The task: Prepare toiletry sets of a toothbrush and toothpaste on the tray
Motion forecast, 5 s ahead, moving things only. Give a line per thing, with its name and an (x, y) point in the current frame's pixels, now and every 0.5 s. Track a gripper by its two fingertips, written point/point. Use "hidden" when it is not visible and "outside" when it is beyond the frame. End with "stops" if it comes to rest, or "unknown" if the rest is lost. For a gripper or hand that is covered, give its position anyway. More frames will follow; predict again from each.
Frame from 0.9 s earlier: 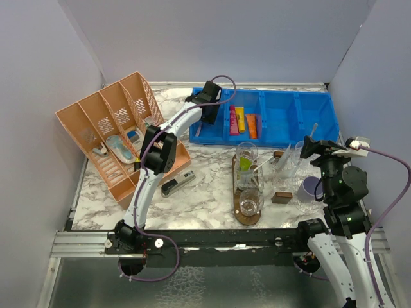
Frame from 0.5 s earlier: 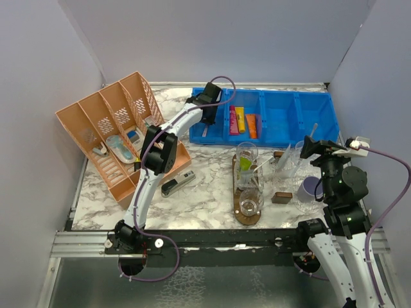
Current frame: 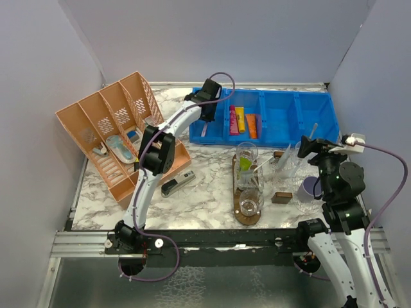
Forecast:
pink toothbrush: (207, 123) (210, 92) (234, 121) (246, 131) (253, 141) (285, 153) (325, 174) (321, 182) hidden hidden hidden
robot's left gripper: (207, 119)/(208, 120) (213, 85)/(214, 85) (235, 123)/(236, 123) (248, 130)/(248, 131) (255, 141)/(255, 142) (249, 132)/(257, 149) (244, 126)/(254, 144) (242, 126)/(252, 144) (240, 125)/(252, 142) (232, 122)/(245, 137) (216, 113)/(233, 126)
robot's right gripper: (304, 135)/(325, 139) (295, 131)/(317, 130) (264, 136)/(273, 132) (254, 127)/(258, 125) (256, 127)/(256, 126) (293, 134)/(295, 134) (343, 156)/(345, 157) (339, 166)/(341, 167) (333, 172)/(334, 173) (327, 174)/(332, 181) (335, 160)/(347, 176)

